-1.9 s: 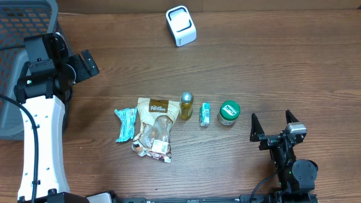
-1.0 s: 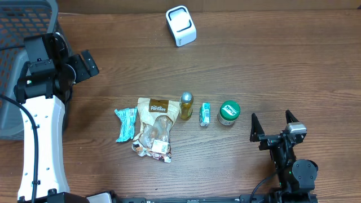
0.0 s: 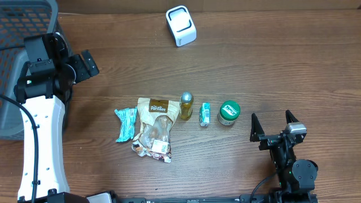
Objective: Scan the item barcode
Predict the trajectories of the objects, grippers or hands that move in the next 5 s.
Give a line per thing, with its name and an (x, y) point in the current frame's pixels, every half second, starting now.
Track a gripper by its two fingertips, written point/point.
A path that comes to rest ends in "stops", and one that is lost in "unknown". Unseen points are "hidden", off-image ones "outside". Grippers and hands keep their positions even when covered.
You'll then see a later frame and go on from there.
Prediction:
robot's right gripper: (255, 115)/(285, 111) (255, 115)/(285, 111) (255, 115)/(285, 111) (255, 115)/(285, 111) (256, 114)/(282, 113) (252, 115)/(276, 117) (252, 116)/(275, 118) (270, 95)/(298, 102) (252, 88)/(278, 99) (239, 89)/(262, 103) (237, 90)/(261, 103)

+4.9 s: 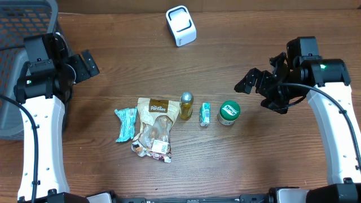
robot's right gripper: (237, 90)/(261, 103) (232, 93)/(257, 108) (215, 96)/(242, 108) (221, 98)/(245, 114) (220, 104)/(243, 118) (223, 107)/(240, 118) (225, 107)/(239, 115) (226, 103)/(240, 110) (222, 98)/(245, 110) (219, 102)/(241, 116) (219, 101)/(240, 112)

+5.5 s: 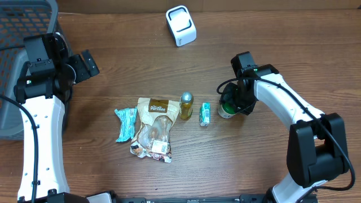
small jar with green lid: (228, 107) (231, 106) (232, 106) (232, 106) (235, 107) (238, 109) (229, 111) (224, 113) (222, 113) (231, 107) (235, 81)
robot's right gripper: (223, 103)/(237, 110) (226, 103)/(242, 107) (224, 101)/(245, 105) (223, 107)/(244, 110) (224, 107)/(242, 110) (232, 100)/(248, 106) (220, 110)/(234, 120) (215, 111)/(227, 123) (212, 109)/(224, 122) (223, 108)/(238, 117) (229, 82)/(244, 87)

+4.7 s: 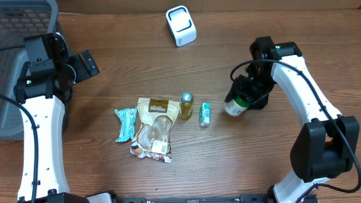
small jar with green lid: (237, 104) (233, 66) (216, 36) (188, 14) (180, 9) (177, 9) (183, 11) (220, 27) (267, 70) (286, 94) (285, 96)
robot's right gripper: (229, 101)/(244, 108) (230, 69)/(245, 75) (198, 28)/(215, 27) (183, 17)/(199, 15) (175, 9)/(189, 7) (172, 11)/(186, 9) (178, 14)/(191, 12) (215, 16)/(231, 16) (266, 71)/(281, 77) (278, 94)/(292, 101) (275, 93)/(299, 104)

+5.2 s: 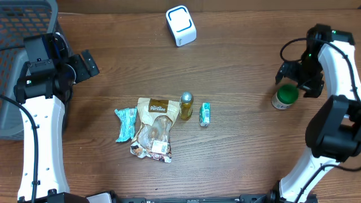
small teal tissue pack: (205, 114) (205, 114) (205, 114) (205, 114) (205, 114) (205, 114) (205, 114) (206, 115) (207, 117) (216, 117) (238, 118)
robot's right gripper: (277, 84)/(302, 96) (248, 77)/(273, 88) (224, 89)/(249, 96) (200, 98)/(225, 105) (199, 106)/(221, 113) (204, 106)/(213, 108) (204, 105)/(212, 107) (203, 105)/(213, 108) (204, 106)/(208, 107) (224, 114)/(224, 114) (240, 109)/(242, 110)

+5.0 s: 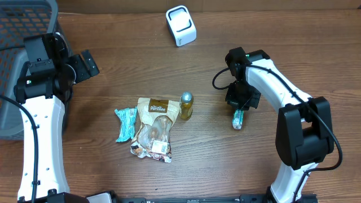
small teal tissue pack: (238, 118) (238, 117) (238, 117) (238, 117) (239, 117) (239, 117) (236, 117) (230, 117) (224, 117) stops
robot's right gripper: (240, 109)/(242, 110) (238, 109)/(244, 110) (237, 109)/(245, 111) (235, 108)/(244, 111) (234, 108)/(245, 111) (229, 106)/(246, 111) (228, 106)/(245, 111) (215, 106)/(233, 112) (214, 108)/(230, 113) (224, 104)/(242, 110) (229, 104)/(242, 108)

